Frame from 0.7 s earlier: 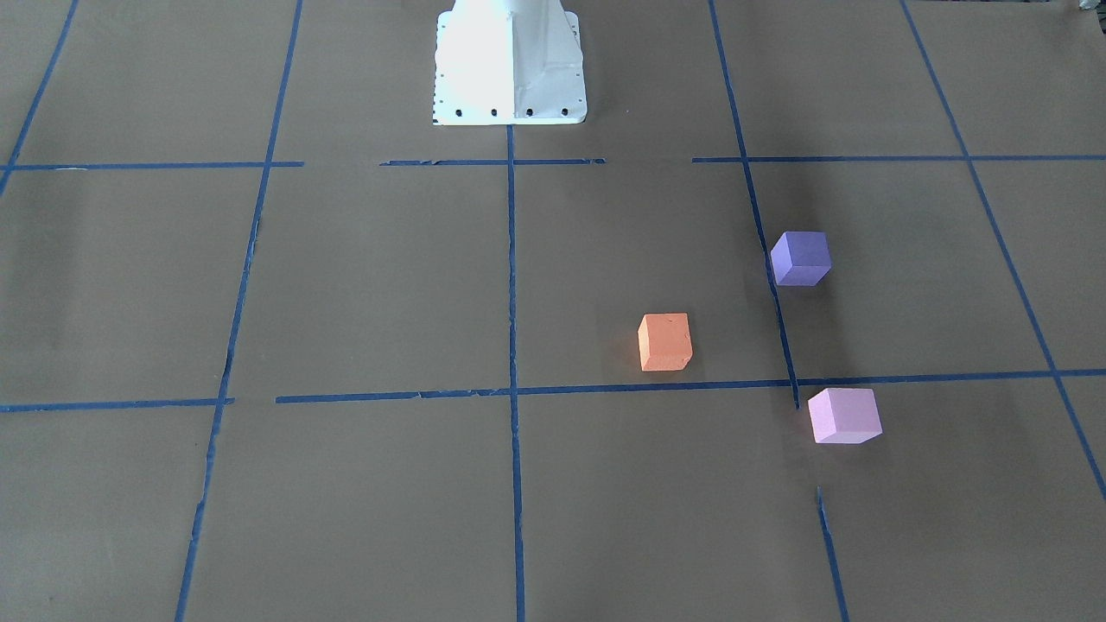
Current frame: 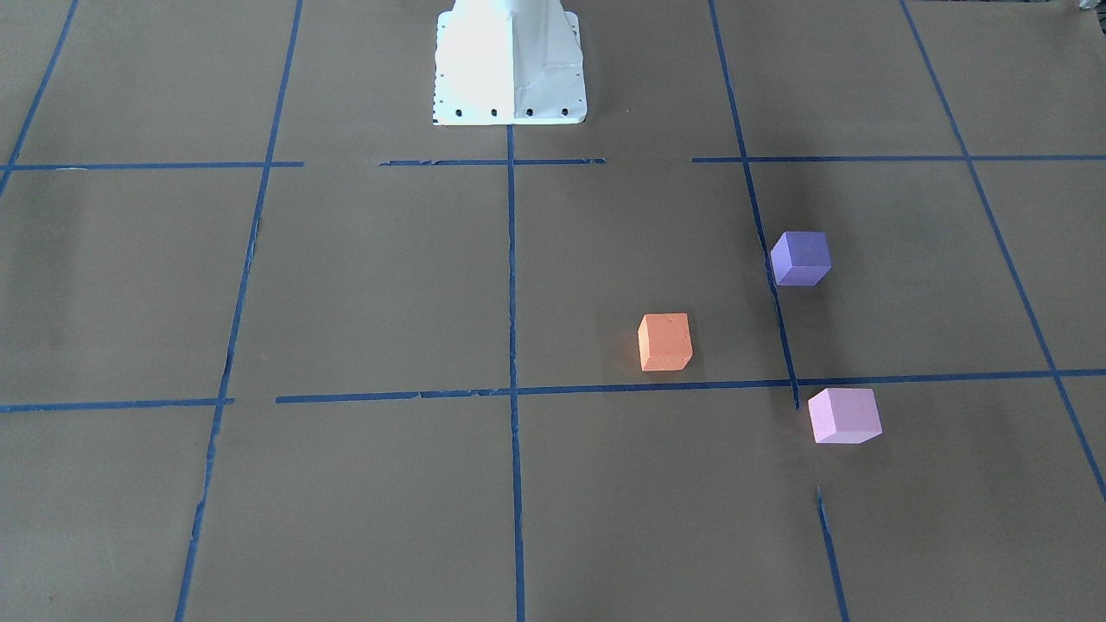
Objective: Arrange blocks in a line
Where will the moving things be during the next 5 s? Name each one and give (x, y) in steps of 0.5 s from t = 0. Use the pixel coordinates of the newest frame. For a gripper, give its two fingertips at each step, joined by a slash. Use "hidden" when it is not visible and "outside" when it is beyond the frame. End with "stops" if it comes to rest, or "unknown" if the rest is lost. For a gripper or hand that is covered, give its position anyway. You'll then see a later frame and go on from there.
orange cube: (665, 342) (665, 342) (665, 342) (665, 342) (665, 342) (665, 342) (665, 342) (706, 340) (780, 336) (824, 333) (822, 333)
robot's left gripper: outside outside (1054, 301)/(987, 285) (814, 319)/(750, 315) (729, 339)/(668, 342) (697, 350)/(637, 355) (690, 348)/(632, 354) (685, 353)/(647, 357) (788, 346)/(754, 348) (837, 342)/(802, 344) (856, 339)/(797, 343)

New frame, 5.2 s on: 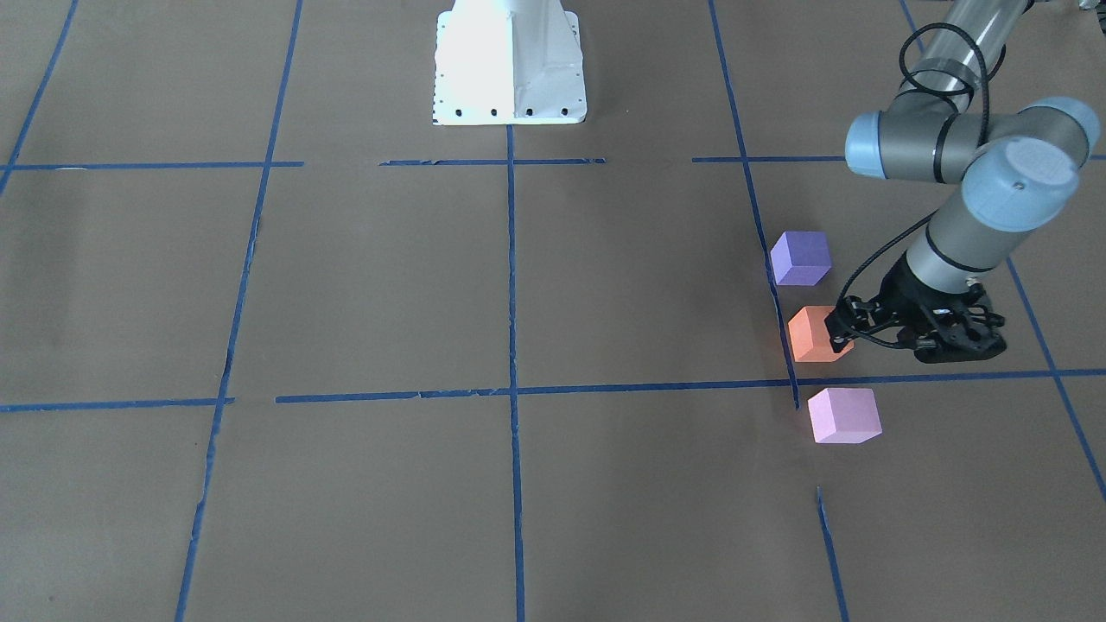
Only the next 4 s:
robot's left gripper: (898, 346)/(836, 349) outside/(1040, 314) outside outside stops

